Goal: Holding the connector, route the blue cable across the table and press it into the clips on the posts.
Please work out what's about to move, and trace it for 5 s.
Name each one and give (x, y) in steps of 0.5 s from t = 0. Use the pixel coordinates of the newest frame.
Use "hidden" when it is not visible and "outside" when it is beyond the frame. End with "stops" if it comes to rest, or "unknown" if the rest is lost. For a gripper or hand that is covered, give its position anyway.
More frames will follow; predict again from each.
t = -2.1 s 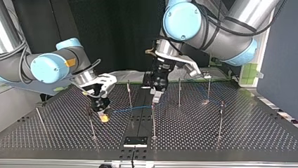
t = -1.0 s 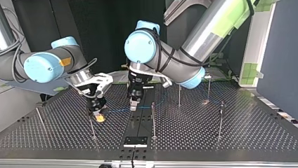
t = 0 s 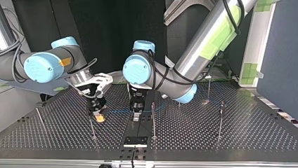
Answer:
blue cable with connector: (168, 96) (168, 95) (168, 94) (169, 93) (169, 93) (171, 92) (172, 92) (172, 92) (170, 92) (168, 93) (166, 93)
robot's left gripper: (136, 116) (135, 114) (137, 110) (138, 99) (138, 92) (140, 80) (140, 82) (139, 83) (138, 84) (139, 91) (143, 98)
robot's right gripper: (104, 114) (104, 114) (105, 112) (107, 105) (111, 96) (115, 87) (115, 79) (112, 79) (112, 80) (107, 83) (101, 87)

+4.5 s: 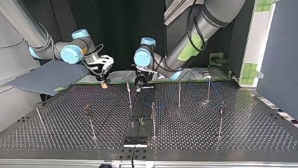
blue cable with connector: (168, 93) (166, 93) (164, 93) (163, 94) (161, 93) stops
robot's left gripper: (139, 91) (143, 98) (142, 94) (139, 90) (131, 79) (117, 76) (113, 78) (116, 84) (112, 92) (109, 90) (113, 88)
robot's right gripper: (107, 83) (101, 87) (99, 88) (94, 88) (89, 90) stops

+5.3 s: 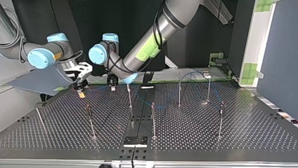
blue cable with connector: (160, 94) (158, 95) (156, 97) (154, 97) (153, 98) stops
robot's left gripper: (113, 90) (108, 94) (105, 99) (105, 103) (101, 109) (106, 116) (108, 117) (108, 113) (106, 105) (101, 103) (108, 109)
robot's right gripper: (86, 92) (77, 101) (73, 103) (71, 106) (68, 110) (69, 110) (66, 112) (61, 113) stops

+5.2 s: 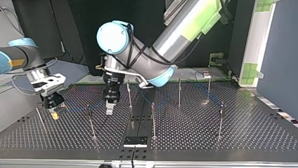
robot's left gripper: (109, 110) (106, 104) (108, 97) (118, 89) (124, 81) (130, 74) (136, 67) (142, 59) (148, 52) (155, 43) (162, 33)

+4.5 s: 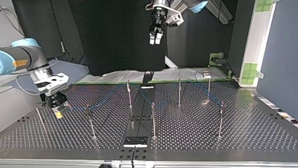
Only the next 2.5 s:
robot's left gripper: (155, 43) (162, 33) stops

